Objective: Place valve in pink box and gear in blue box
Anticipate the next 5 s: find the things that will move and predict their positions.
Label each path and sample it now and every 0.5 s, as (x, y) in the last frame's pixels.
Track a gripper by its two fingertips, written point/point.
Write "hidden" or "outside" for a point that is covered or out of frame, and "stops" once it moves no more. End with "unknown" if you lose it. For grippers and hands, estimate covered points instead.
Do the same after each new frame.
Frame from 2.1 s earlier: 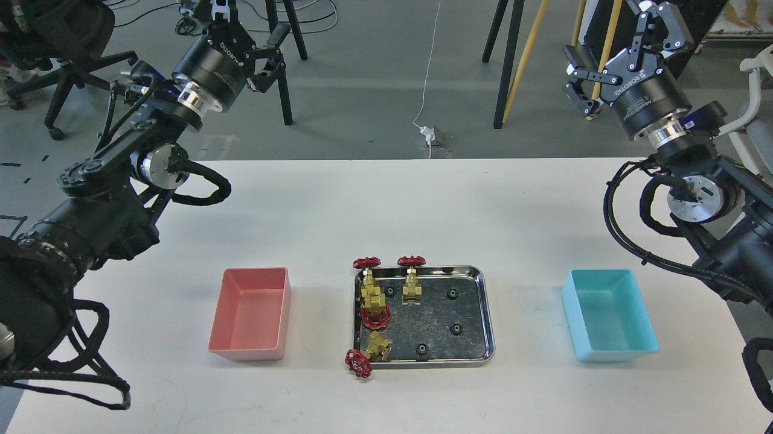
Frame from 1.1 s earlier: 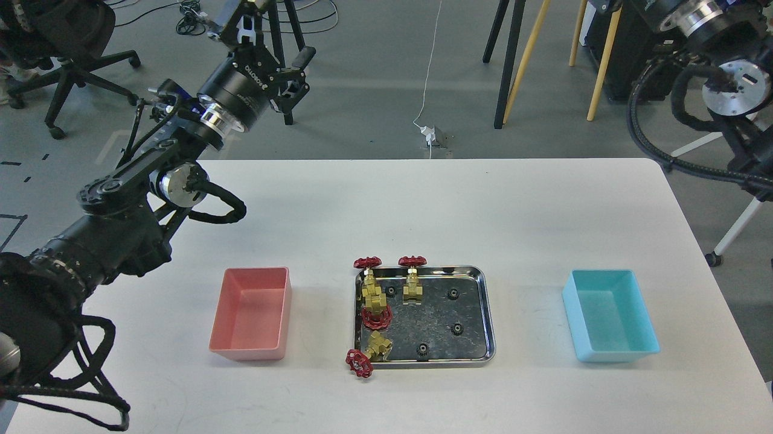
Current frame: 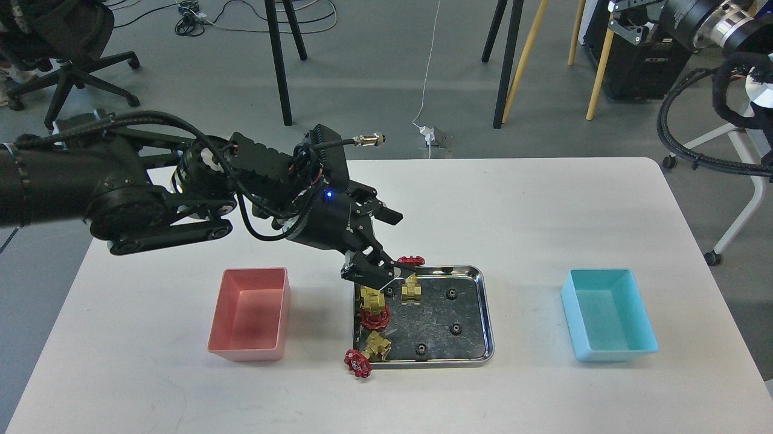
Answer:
brass valve with red handwheel: (376, 311) (376, 311) (376, 311) (376, 311) (376, 311) (378, 312) (375, 308) (372, 301) (330, 277) (287, 286) (276, 297)
robot's left gripper: (407, 269)/(393, 222) (380, 310)/(367, 267) (375, 314)/(364, 280) (378, 319)/(369, 290) (377, 314)/(371, 294) (375, 311)/(373, 305) (373, 307)/(371, 300) (369, 299)/(367, 292) (337, 267)/(335, 260) (263, 288)/(259, 281) (242, 296)/(234, 280)
robot's right gripper: outside outside/(598, 6) outside/(598, 12) outside/(597, 16) outside/(598, 17) outside/(601, 18) stops

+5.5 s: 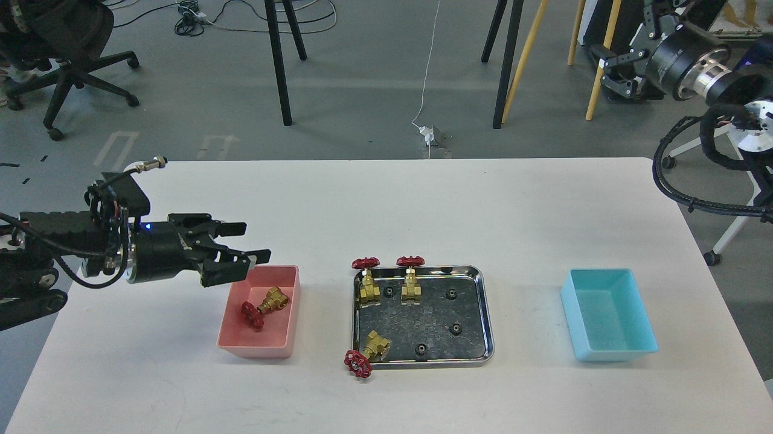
small black gear: (455, 328) (455, 328) (455, 328) (455, 328) hidden hidden hidden hidden hidden hidden (495, 259)
robot's left gripper: (257, 271)/(234, 243) (252, 55)/(238, 78) outside/(310, 35) (280, 6)/(312, 60) (282, 22)/(313, 74) (280, 33)/(311, 84) (279, 40)/(310, 90) (280, 42)/(311, 92) (280, 45)/(311, 95) (280, 46)/(311, 96) (288, 49)/(319, 98)
robot's right gripper: outside/(594, 39) (516, 92)/(541, 125) (460, 258)/(498, 239) (461, 341)/(484, 311) (455, 333)/(473, 312) (449, 337)/(465, 317) (448, 340)/(464, 322) (448, 340)/(463, 323) (449, 332)/(458, 322) (448, 326)/(450, 324) (497, 251)/(500, 249)

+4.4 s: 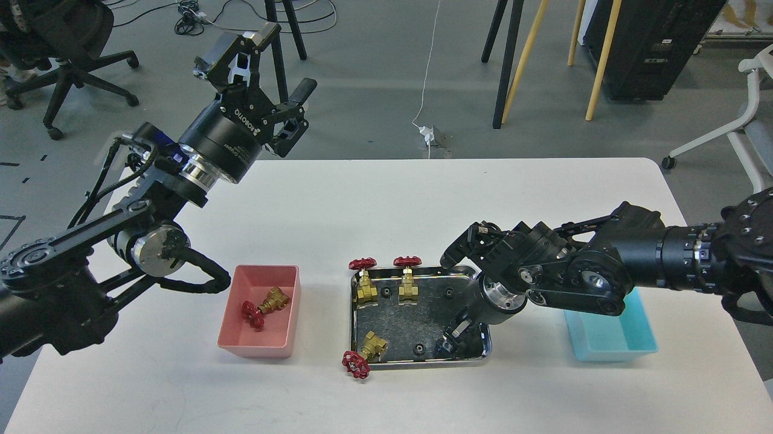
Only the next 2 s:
small black gear: hidden (481, 256) (614, 290) (613, 310) (612, 312)
robot's left gripper: (280, 46)/(311, 96) (285, 48)/(316, 98) (306, 57)/(336, 106) (313, 60)/(340, 108) (332, 9)/(347, 62)
robot's right gripper: (449, 328)/(451, 325) (477, 254)/(480, 252) (610, 291)/(620, 286) (604, 294)/(648, 279) (601, 68)/(601, 123)

